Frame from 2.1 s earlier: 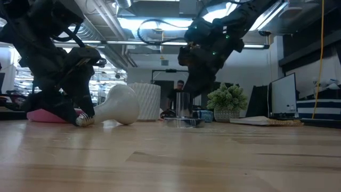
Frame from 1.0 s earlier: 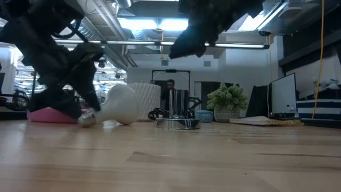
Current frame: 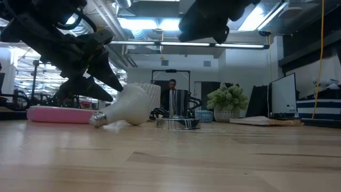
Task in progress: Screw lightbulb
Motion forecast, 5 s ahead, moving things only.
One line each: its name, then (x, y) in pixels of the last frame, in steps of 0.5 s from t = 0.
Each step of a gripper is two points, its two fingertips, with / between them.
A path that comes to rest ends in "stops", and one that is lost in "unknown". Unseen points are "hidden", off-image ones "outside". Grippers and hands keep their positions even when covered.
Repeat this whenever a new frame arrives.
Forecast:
white light bulb: (125, 107) (123, 107) (121, 107) (126, 107) (131, 106) (136, 101) (144, 95) (158, 66) (177, 41) (185, 39) (183, 47)
robot's left gripper: (113, 99)/(121, 90) (111, 100)/(119, 91) (107, 104)/(115, 96) (109, 121)/(118, 114) (115, 127)/(125, 121) (122, 123)/(130, 117) (136, 109)/(144, 99) (154, 82)/(160, 69) (178, 54)/(183, 42) (184, 65)/(190, 57) (182, 68)/(189, 61)
robot's right gripper: (183, 30)/(184, 41) (207, 54)/(207, 62) (220, 83)/(221, 89) (200, 79)/(205, 85) (198, 124)/(204, 127) (198, 109)/(202, 113) (209, 70)/(211, 74) (225, 55)/(227, 57) (216, 56)/(219, 56) (204, 54)/(206, 55) (200, 48)/(202, 49)

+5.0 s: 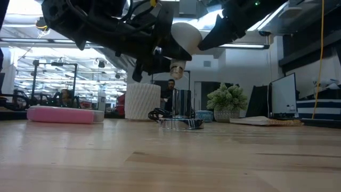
white light bulb: (183, 47) (180, 58) (181, 49) (177, 15) (172, 19) (174, 27) (184, 46) (185, 50) (185, 52) (184, 55) (182, 62)
robot's left gripper: (182, 68)/(189, 61) (179, 76)/(186, 70) (182, 65)/(189, 59) (179, 34)/(185, 26) (168, 19)/(173, 12) (176, 48)/(182, 42) (188, 67)/(194, 61) (188, 67)/(194, 62) (187, 70)/(194, 64) (186, 74)/(193, 69) (185, 76)/(192, 72)
robot's right gripper: (200, 48)/(202, 49) (200, 46)/(200, 48) (213, 54)/(213, 55) (232, 23)/(232, 26) (246, 15)/(245, 19) (239, 38)/(238, 42) (226, 56)/(227, 60) (216, 57)/(217, 61) (218, 66)/(218, 69) (214, 49)/(215, 54) (203, 45)/(204, 50)

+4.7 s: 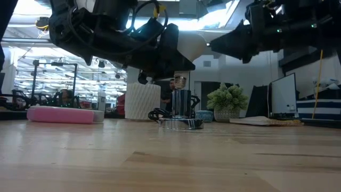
white light bulb: (184, 56) (181, 66) (181, 66) (182, 66) (182, 63) (182, 63) (182, 63) stops
robot's left gripper: (186, 73)/(193, 68) (183, 84)/(190, 80) (183, 83)/(190, 79) (183, 84)/(190, 80) (184, 81)/(191, 77) (184, 81)/(191, 77) (184, 82)/(191, 78) (183, 84)/(190, 80) (183, 85)/(189, 82) (182, 87)/(188, 84) (182, 87)/(188, 84)
robot's right gripper: (211, 44)/(211, 49) (200, 48)/(202, 53) (200, 46)/(200, 51) (208, 35)/(210, 39) (210, 49)/(212, 51) (213, 60)/(215, 62) (202, 62)/(205, 64) (200, 54)/(201, 57) (200, 54)/(201, 57) (200, 51)/(201, 54) (199, 36)/(201, 41)

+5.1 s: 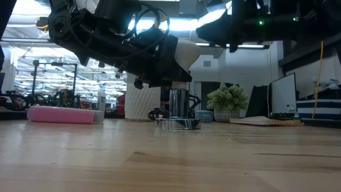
robot's left gripper: (182, 88)/(188, 84) (182, 88)/(188, 85) (182, 87)/(189, 84) (181, 88)/(188, 85) (182, 87)/(188, 85) (181, 88)/(188, 85) (182, 87)/(189, 84) (182, 86)/(188, 84) (178, 91)/(188, 89) (179, 90)/(187, 87) (161, 82)/(168, 78)
robot's right gripper: (196, 30)/(198, 35) (187, 38)/(189, 41) (188, 43)/(189, 46) (184, 48)/(185, 51) (182, 47)/(184, 51) stops

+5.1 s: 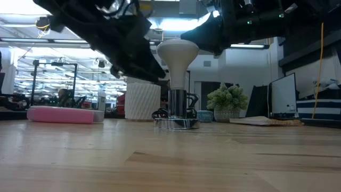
robot's left gripper: (156, 79)/(162, 75) (156, 44)/(159, 37) (163, 37)/(163, 37) (164, 44)/(164, 44) (160, 47)/(160, 47) (156, 50)/(157, 50) (155, 46)/(155, 46) (159, 35)/(159, 35) (173, 41)/(174, 41) (167, 44)/(168, 44) (163, 46)/(164, 46)

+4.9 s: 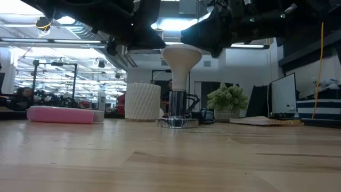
robot's left gripper: (163, 46)/(164, 46) (165, 33)/(165, 32) (174, 39)/(174, 38) (172, 48)/(172, 47) stops
robot's right gripper: (182, 41)/(182, 47) (182, 41)/(182, 47) (182, 40)/(182, 47) (181, 37)/(181, 44) (181, 34)/(181, 41) (182, 26)/(181, 33) (200, 16)/(201, 21) (204, 33)/(206, 35) (199, 49)/(199, 49) (198, 52)/(198, 52) (198, 52)/(198, 52)

